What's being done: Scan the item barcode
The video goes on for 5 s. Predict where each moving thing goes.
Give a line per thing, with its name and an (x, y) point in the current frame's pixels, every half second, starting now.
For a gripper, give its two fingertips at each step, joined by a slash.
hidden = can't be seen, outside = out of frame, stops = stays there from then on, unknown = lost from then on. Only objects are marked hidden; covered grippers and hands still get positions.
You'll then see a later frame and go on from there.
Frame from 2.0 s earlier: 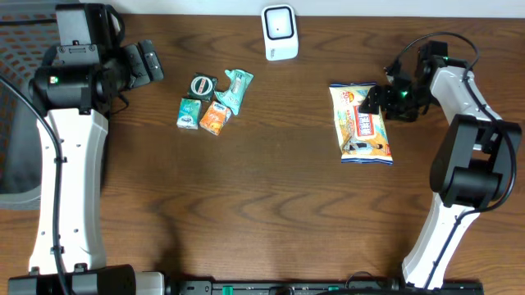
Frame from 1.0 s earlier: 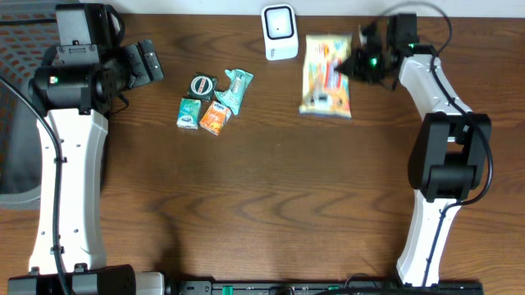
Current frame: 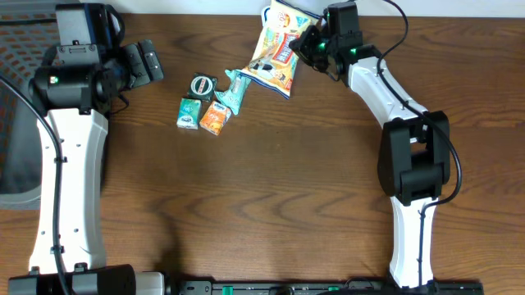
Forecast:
yellow snack bag: (279, 50) (301, 50) (399, 62) (470, 113) (475, 113) (480, 113) (483, 117) (490, 116) (497, 115) stops
robot's right gripper: (292, 45)/(292, 45) (303, 46)/(303, 46) (438, 56)/(438, 56) (476, 81)/(515, 101) (439, 101)/(450, 106) (454, 120)/(465, 125) (450, 122)/(459, 127) (454, 121)/(462, 126) (467, 86)/(483, 97) (315, 47)/(334, 50) (226, 81)/(248, 75)

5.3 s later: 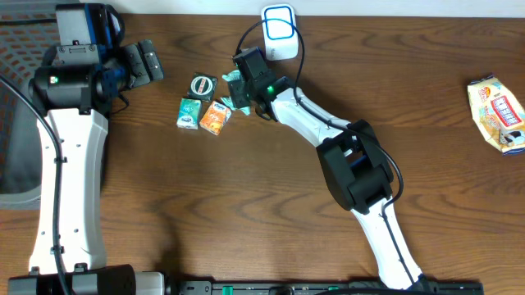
teal wipes packet: (236, 92) (255, 100) (274, 108) hidden (278, 116) (281, 115) (283, 115) (283, 115) (283, 115) (282, 120) (283, 120)
robot's right gripper: (235, 92)/(253, 87) (273, 110)/(288, 106) (262, 105)/(277, 95) (264, 114)/(276, 103) (276, 113)/(276, 113) (293, 109)/(293, 109) (285, 115)/(296, 114) (271, 109)/(275, 106) (290, 100)/(290, 100) (284, 121)/(284, 121) (279, 97)/(279, 97)

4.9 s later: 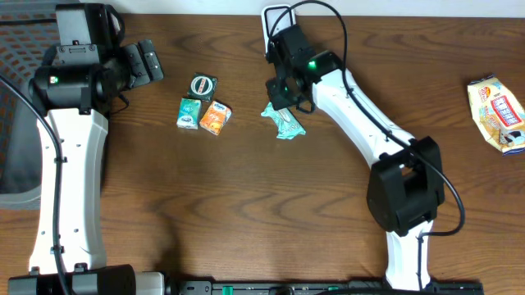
teal wipes packet: (283, 120) (283, 120) (284, 121) (283, 121) (283, 121) (280, 125) (277, 129) (278, 129) (278, 129) (277, 125) (276, 124)
robot's right gripper: (279, 96)/(279, 96) (277, 110)/(277, 110) (285, 108)/(286, 108) (293, 133)/(293, 133) (294, 121)/(294, 121) (282, 108)/(282, 108) (270, 125)/(272, 124) (275, 107)/(288, 102) (263, 118)/(280, 107) (262, 142)/(277, 125) (279, 130)/(279, 130)

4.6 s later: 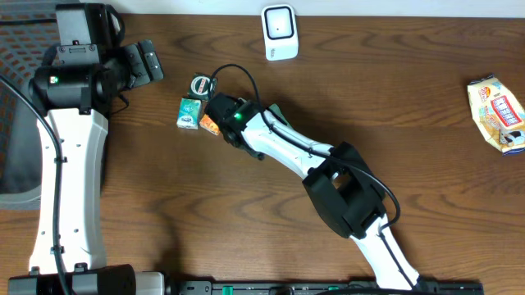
teal wipes packet: (276, 123) (276, 124) (267, 119) (278, 130) (295, 136) stops
robot's right gripper: (266, 140)/(281, 122) (279, 130)/(279, 130) (264, 118)/(264, 118) (278, 129)/(278, 129) (310, 127)/(317, 131) (301, 125)/(301, 125) (301, 121)/(301, 121) (290, 132)/(290, 132) (296, 125)/(297, 125) (301, 138)/(301, 138) (303, 141)/(308, 139)

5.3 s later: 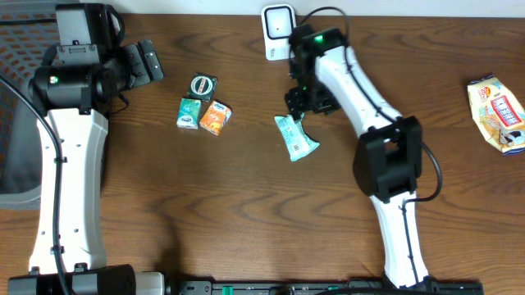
teal wipes packet: (296, 136) (296, 136) (291, 138) (284, 85) (294, 79) (294, 74) (293, 70) hidden (310, 107) hidden (313, 118)
robot's right gripper: (296, 121)/(323, 113) (287, 131)/(308, 129) (289, 134)/(289, 134) (284, 81)/(284, 81) (293, 75)/(293, 75) (290, 67)/(290, 67) (292, 68)/(292, 68) (316, 83)/(316, 83) (313, 114)/(316, 112) (289, 110)/(319, 94) (315, 114)/(330, 109)

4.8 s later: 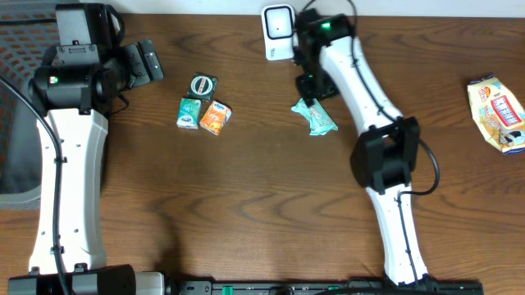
teal wipes packet: (314, 116) (310, 120) (304, 99) (286, 46) (275, 15) (298, 21) (405, 42) (487, 83) (486, 122) stops
robot's right gripper: (309, 106)/(327, 99) (309, 121)/(319, 118) (308, 99)/(309, 99) (284, 18)/(285, 18) (279, 10)/(279, 10) (289, 16)/(290, 16) (429, 49)/(429, 49) (505, 82)/(505, 82) (497, 96)/(523, 114) (428, 25)/(452, 44) (260, 62)/(283, 63)

